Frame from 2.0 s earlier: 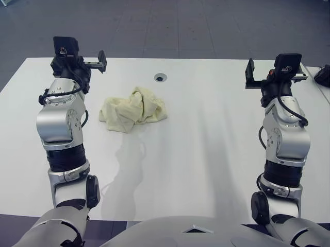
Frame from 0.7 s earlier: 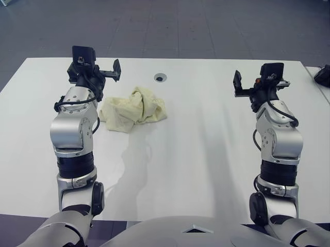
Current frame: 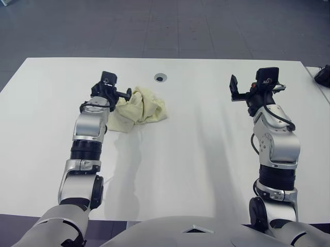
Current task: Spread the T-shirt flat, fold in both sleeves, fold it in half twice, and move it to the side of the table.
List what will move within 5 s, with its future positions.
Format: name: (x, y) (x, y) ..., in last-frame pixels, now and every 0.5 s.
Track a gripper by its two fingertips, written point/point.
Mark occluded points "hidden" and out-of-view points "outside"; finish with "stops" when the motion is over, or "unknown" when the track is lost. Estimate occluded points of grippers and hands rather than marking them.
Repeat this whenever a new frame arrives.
pale yellow T-shirt: (133, 110) (152, 123) (159, 138) (159, 138) (159, 138) (159, 138) (160, 138) (160, 140) (161, 144) (162, 147) (172, 156)
left gripper: (129, 89)/(102, 86) (156, 115)/(137, 103) (157, 100)/(135, 82) (150, 150)/(140, 125) (155, 152)/(146, 130) (154, 146)/(149, 134) (155, 144)/(151, 137) (156, 153)/(153, 147) (157, 164)/(155, 159) (160, 165)/(158, 159) (160, 165)/(158, 159)
right gripper: (233, 75)/(271, 72) (233, 74)/(271, 70) (233, 78)/(271, 74) (232, 82)/(270, 78) (234, 82)/(271, 79) (234, 83)/(271, 79) (226, 86)/(262, 80) (200, 101)/(222, 85) (175, 122)/(178, 95) (179, 135)/(177, 109) (199, 153)/(193, 132)

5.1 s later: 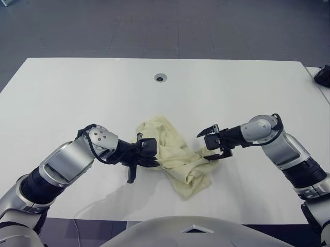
pale yellow T-shirt: (174, 158) (175, 158) (176, 148) (177, 105) (178, 93) (178, 81) (174, 120) (172, 140) (172, 145) (171, 148) (174, 148)
left gripper: (160, 165)/(158, 159) (160, 164)/(157, 159) (157, 145)/(154, 140) (149, 72)/(146, 69) (149, 79)/(147, 76) (149, 86)/(148, 82) (145, 151)/(145, 147) (147, 171)/(145, 161) (153, 161)/(147, 141) (157, 156)/(149, 129) (158, 157)/(149, 129)
right gripper: (203, 157)/(196, 137) (207, 160)/(203, 150) (208, 140)/(209, 136) (211, 70)/(214, 67) (212, 70)/(215, 66) (213, 69)/(216, 66) (212, 153)/(213, 149) (212, 179)/(214, 173) (213, 168)/(217, 159) (215, 160)/(220, 152) (228, 158)/(232, 154)

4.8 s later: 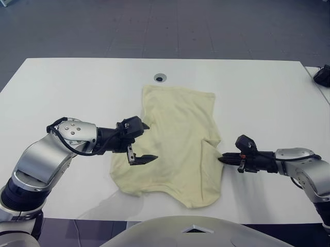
pale yellow T-shirt: (171, 148) (179, 147) (180, 148) (180, 148) (179, 147) (175, 145) (173, 144) (172, 144) (175, 144) stops
left gripper: (158, 157)/(150, 128) (157, 157)/(146, 131) (133, 152)/(115, 133) (123, 154)/(107, 146) (125, 148)/(116, 145) (117, 141)/(109, 139) (111, 134)/(105, 132) (119, 136)/(114, 133) (145, 145)/(142, 141) (140, 134)/(131, 126) (140, 139)/(130, 130)
right gripper: (218, 158)/(222, 154) (242, 156)/(246, 153) (244, 165)/(249, 160) (242, 143)/(256, 133) (234, 144)/(254, 129) (234, 142)/(254, 127) (231, 145)/(253, 131) (228, 145)/(251, 133) (226, 142)/(248, 129) (225, 141)/(245, 128) (224, 141)/(245, 127)

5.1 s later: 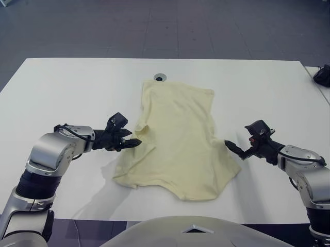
left gripper: (142, 142)/(132, 133) (162, 140)/(154, 131) (156, 131)/(143, 121) (149, 122)/(131, 111) (146, 118)/(125, 107) (146, 122)/(125, 111) (148, 124)/(127, 114) (145, 136)/(126, 123) (138, 161)/(123, 143) (135, 177)/(125, 154) (120, 187)/(119, 155)
right gripper: (224, 140)/(245, 127) (226, 145)/(246, 131) (228, 155)/(242, 144) (230, 165)/(239, 158) (229, 166)/(234, 161) (222, 154)/(227, 151) (208, 141)/(212, 137) (199, 141)/(205, 131) (207, 163)/(216, 144) (212, 182)/(218, 153) (231, 194)/(230, 162)

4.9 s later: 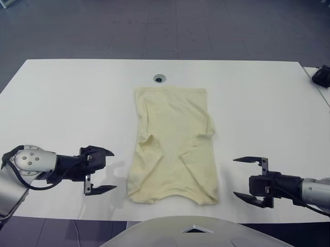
pale yellow T-shirt: (174, 146) (174, 146) (174, 147) (174, 147) (173, 152) (172, 158) (171, 164) (170, 155) (169, 142) (169, 129) (167, 112)
left gripper: (117, 186)/(114, 155) (129, 188)/(138, 157) (133, 191)/(139, 172) (137, 194)/(141, 186) (136, 202)/(138, 197) (133, 211)/(134, 206) (130, 221)/(131, 216) (133, 186)/(132, 180) (137, 139)/(134, 133) (140, 108)/(135, 102) (138, 85)/(132, 78)
right gripper: (233, 192)/(233, 160) (223, 201)/(221, 169) (218, 200)/(216, 179) (212, 198)/(210, 189) (216, 204)/(214, 197) (222, 210)/(220, 204) (227, 217)/(225, 212) (220, 182)/(219, 177) (209, 137)/(209, 132) (201, 106)/(201, 101) (198, 81)/(199, 76)

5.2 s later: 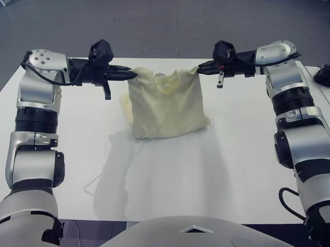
pale yellow T-shirt: (166, 105) (166, 111) (167, 126) (171, 135) (172, 138) (173, 137) (173, 137) (178, 146) (177, 149) (177, 149) (180, 150)
left gripper: (138, 75)/(131, 69) (141, 100)/(138, 96) (148, 133)/(145, 128) (146, 121)/(143, 116) (143, 111)/(138, 104) (138, 102)/(132, 92) (144, 134)/(135, 111) (148, 130)/(145, 104) (137, 119)/(132, 92) (136, 131)/(133, 107) (150, 116)/(146, 93)
right gripper: (196, 72)/(198, 66) (190, 90)/(192, 87) (194, 126)/(195, 122) (200, 120)/(201, 116) (205, 117)/(207, 111) (210, 117)/(213, 107) (190, 117)/(196, 96) (206, 136)/(205, 111) (205, 142)/(206, 114) (210, 146)/(212, 118) (207, 164)/(204, 136)

